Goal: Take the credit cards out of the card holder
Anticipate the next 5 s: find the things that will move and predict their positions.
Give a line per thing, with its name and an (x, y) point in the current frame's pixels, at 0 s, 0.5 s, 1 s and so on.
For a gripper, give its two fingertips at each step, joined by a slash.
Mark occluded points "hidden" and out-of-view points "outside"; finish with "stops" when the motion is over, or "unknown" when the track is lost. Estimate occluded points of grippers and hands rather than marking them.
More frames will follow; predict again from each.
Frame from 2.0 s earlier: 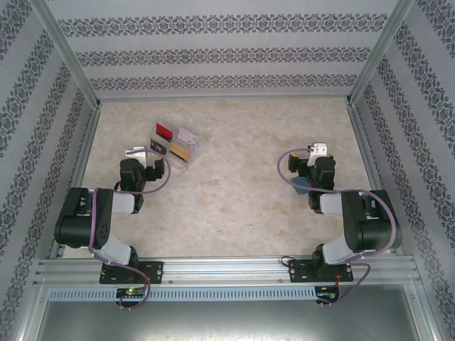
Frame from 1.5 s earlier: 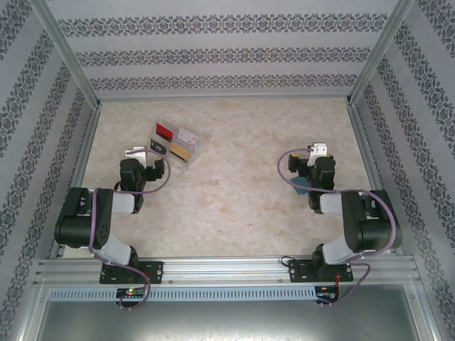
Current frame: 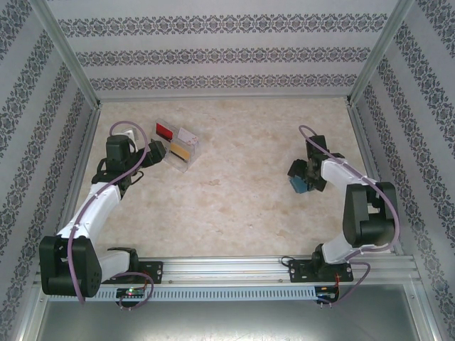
teal card holder: (301, 183) (280, 182) (260, 181) (249, 180) (247, 178) (243, 176) (237, 171) hidden (237, 184) (235, 185) (232, 189)
robot's left gripper: (138, 154)/(160, 147) (150, 148)/(172, 141) (193, 161)/(212, 158) (225, 177)/(239, 175) (231, 183)/(244, 179) (238, 181)/(242, 180) (219, 166)/(223, 167) (226, 178)/(232, 182) (205, 170)/(228, 178) (190, 172)/(213, 173) (190, 177)/(213, 174)
robot's right gripper: (294, 174)/(313, 184) (255, 177)/(275, 179) (255, 166)/(270, 169) (260, 177)/(267, 180) (254, 175)/(260, 177) (253, 174)/(259, 177) (267, 158)/(284, 165) (283, 164)/(300, 172) (261, 167)/(276, 171) (241, 170)/(255, 169) (243, 189)/(256, 187)

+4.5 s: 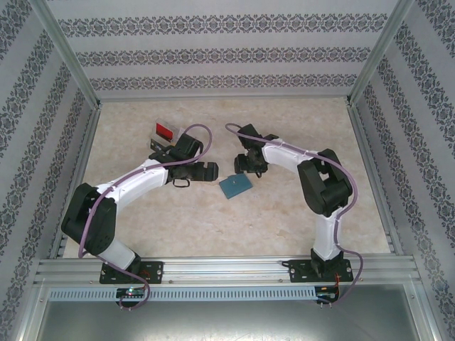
robot's left gripper: (190, 172)/(213, 173) (190, 177)/(213, 174) (205, 187)/(219, 181) (215, 191)/(225, 186) (222, 191)/(229, 186) (227, 186)/(229, 184) (228, 185)/(229, 184) (229, 184)/(229, 184) (228, 184)/(228, 184) (227, 184)/(228, 183) (208, 180)/(225, 172)
robot's right gripper: (241, 170)/(255, 169) (244, 189)/(257, 187) (240, 189)/(247, 188) (239, 191)/(244, 191) (239, 191)/(243, 191) (240, 189)/(246, 190) (238, 179)/(246, 179) (234, 180)/(242, 180) (236, 181)/(242, 180) (249, 184)/(255, 183) (246, 181)/(250, 181)

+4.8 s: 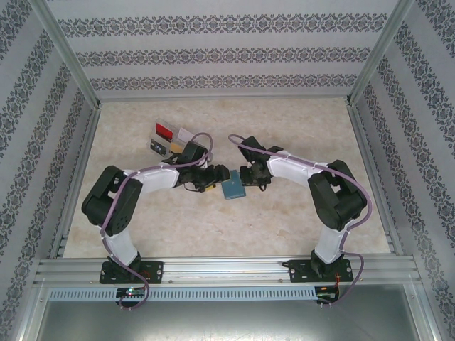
teal card holder: (233, 184) (233, 184) (230, 181) (238, 178) (242, 177) (238, 177) (232, 176) (231, 177) stops
robot's left gripper: (215, 185)/(229, 179) (196, 175)/(216, 167) (179, 176)/(200, 167) (187, 177)/(206, 169) (219, 170)/(230, 167) (233, 169)/(239, 167) (236, 174)/(239, 173) (235, 174)/(238, 174) (225, 170)/(232, 168) (215, 175)/(222, 173) (213, 179)/(222, 176)
robot's right gripper: (246, 182)/(252, 182) (247, 178)/(248, 178) (230, 172)/(231, 172) (252, 170)/(253, 170) (267, 174)/(268, 174) (257, 176)/(258, 176) (252, 171)/(258, 172) (248, 170)/(255, 171) (249, 176)/(251, 177) (246, 177)/(248, 177) (245, 177)/(247, 177)

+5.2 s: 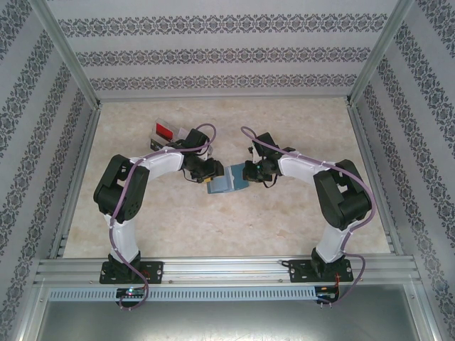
black credit card: hidden hidden hidden hidden hidden (222, 181) (230, 178) stops
robot's left gripper: (212, 179)/(222, 176) (209, 179)/(220, 176) (207, 177)/(219, 174) (210, 179)/(221, 176) (216, 179)/(223, 177) (226, 174)/(234, 171) (228, 176)/(237, 172) (223, 173)/(229, 171) (218, 178)/(224, 175) stops

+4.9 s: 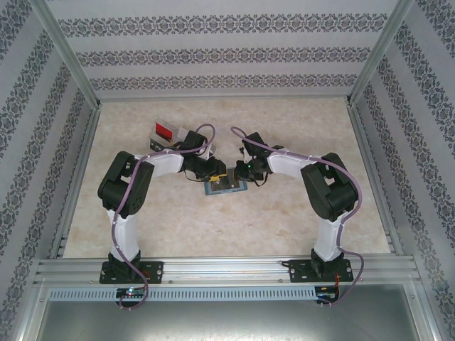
black credit card: (232, 178) (232, 178) (231, 178) (223, 178) (192, 166) (169, 153) (160, 147) stops
robot's left gripper: (221, 177)/(226, 174) (223, 176)/(228, 173) (224, 175)/(226, 174) (218, 174)/(218, 174) (187, 162)/(188, 162) (152, 150)/(152, 150) (149, 140)/(149, 140) (154, 141)/(154, 141) (155, 142)/(156, 140) (155, 139)/(161, 132) (151, 148)/(166, 135)
robot's right gripper: (237, 178)/(240, 179) (236, 178)/(239, 178) (236, 178)/(239, 178) (236, 177)/(239, 178) (230, 162)/(244, 164) (242, 162)/(261, 165) (245, 157)/(266, 162) (246, 155)/(268, 159) (246, 155)/(269, 158) (245, 153)/(268, 156) (229, 163)/(244, 163)

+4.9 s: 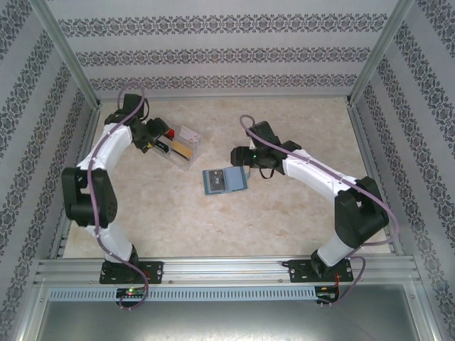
robot's left gripper: (152, 144)/(165, 133) (150, 163)/(170, 149) (160, 162)/(178, 150) (182, 170)/(199, 160) (206, 173)/(215, 170) (214, 179)/(218, 177) (214, 180)/(217, 179) (214, 180)/(217, 179) (215, 180)/(217, 179) (215, 180)/(218, 178) (217, 178)/(220, 177)
robot's right gripper: (235, 159)/(252, 159) (216, 167)/(227, 168) (220, 176)/(232, 177) (225, 180)/(235, 180) (228, 178)/(234, 179) (230, 179)/(234, 181) (227, 178)/(232, 180) (227, 179)/(230, 180) (228, 180)/(230, 181) (232, 179)/(233, 180) (233, 180)/(234, 180)

